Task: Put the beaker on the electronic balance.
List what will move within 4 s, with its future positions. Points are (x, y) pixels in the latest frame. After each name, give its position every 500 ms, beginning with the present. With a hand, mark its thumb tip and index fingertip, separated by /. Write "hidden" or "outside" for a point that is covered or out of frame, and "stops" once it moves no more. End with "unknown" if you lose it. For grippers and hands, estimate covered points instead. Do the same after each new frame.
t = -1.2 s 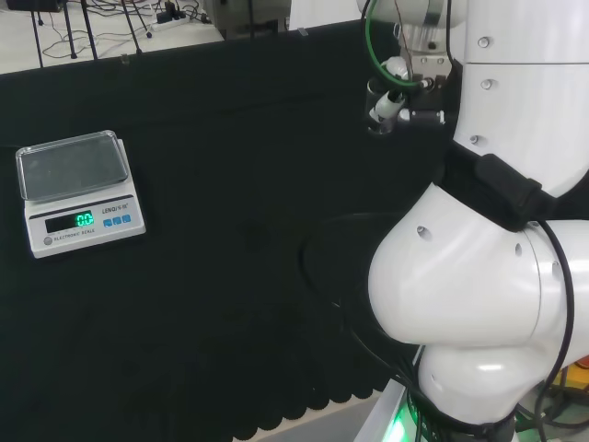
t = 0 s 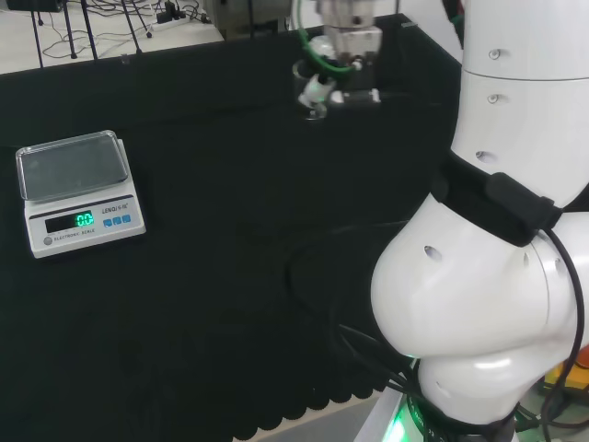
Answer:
clear glass beaker: (310, 90) (229, 95) (151, 103) (93, 131) (80, 143) (77, 146) stops
white and black robot hand: (304, 109)/(310, 75) (225, 114)/(227, 79) (150, 122)/(146, 87) (90, 152)/(87, 113) (76, 163)/(74, 124) (75, 167)/(71, 127) (68, 164)/(62, 119) (61, 151)/(51, 100) (63, 144)/(51, 90)

